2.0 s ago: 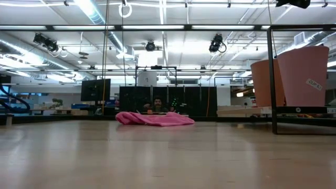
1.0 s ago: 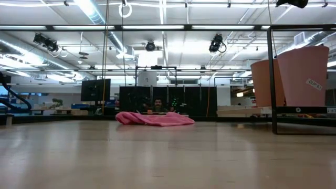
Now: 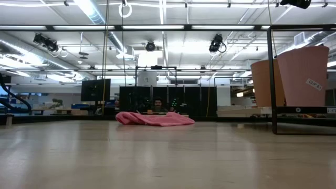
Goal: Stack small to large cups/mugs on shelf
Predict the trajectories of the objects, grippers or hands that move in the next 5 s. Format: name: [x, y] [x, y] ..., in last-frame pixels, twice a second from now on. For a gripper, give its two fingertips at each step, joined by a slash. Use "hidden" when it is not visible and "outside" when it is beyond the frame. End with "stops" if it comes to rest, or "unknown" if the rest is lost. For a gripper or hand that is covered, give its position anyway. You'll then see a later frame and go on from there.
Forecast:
translucent teal tumbler: hidden hidden hidden [2, 59] [32, 52] [82, 39] [132, 27] [149, 50] [185, 65] [198, 80] [199, 88]
robot's left gripper: outside outside outside outside outside outside [118, 12]/[118, 12] [137, 35]/[137, 35] [170, 49]/[170, 49] [186, 63]/[186, 63] [186, 69]/[186, 69]
robot's right gripper: outside/[280, 5] outside/[280, 5] outside/[280, 5] outside/[280, 5] outside/[275, 3] outside/[274, 4] [271, 1]/[273, 6] [267, 7]/[269, 12] [260, 11]/[262, 15] [258, 14]/[260, 18] [258, 14]/[260, 18]

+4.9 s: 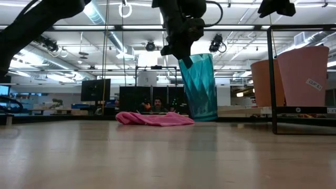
robot's left gripper: [187, 68]/[187, 68] [187, 72]/[187, 72] [189, 72]/[191, 70] [187, 63]/[191, 61] [164, 46]/[167, 44] [142, 38]/[144, 37] [115, 56]/[117, 56] [114, 62]/[117, 62] [118, 62]/[120, 62] stops
robot's right gripper: [258, 14]/[260, 18] [258, 14]/[260, 18] [258, 14]/[260, 18] [256, 14]/[258, 18] [237, 9]/[238, 14] [215, 26]/[216, 31] [209, 54]/[210, 57] [209, 63]/[210, 66] [205, 64]/[207, 68] [204, 69]/[206, 72] [204, 73]/[206, 76]

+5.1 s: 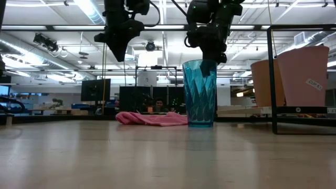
translucent teal tumbler: [200, 93] [202, 92] [202, 79] [209, 52] [227, 48] [246, 68] [251, 82] stops
robot's left gripper: [120, 62]/[122, 62] [120, 62]/[122, 62] [122, 62]/[123, 62] [125, 62]/[126, 61] [129, 61]/[130, 61] [130, 61]/[130, 61] [134, 60]/[135, 60] stops
robot's right gripper: [204, 73]/[206, 76] [205, 74]/[206, 75] [205, 73]/[205, 73] [210, 33]/[210, 33] [229, 34]/[229, 34] [252, 56]/[252, 56] [257, 68]/[257, 68] [255, 70]/[255, 70] [254, 72]/[254, 72] [255, 71]/[257, 72] [257, 63]/[259, 64]

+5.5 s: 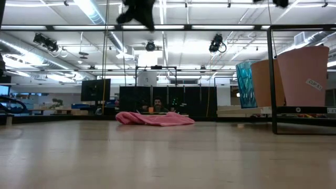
robot's left gripper: [152, 34]/[153, 33] outside outside outside outside outside outside outside outside outside outside
robot's right gripper: [251, 5]/[252, 8] outside outside outside outside outside outside outside outside outside outside

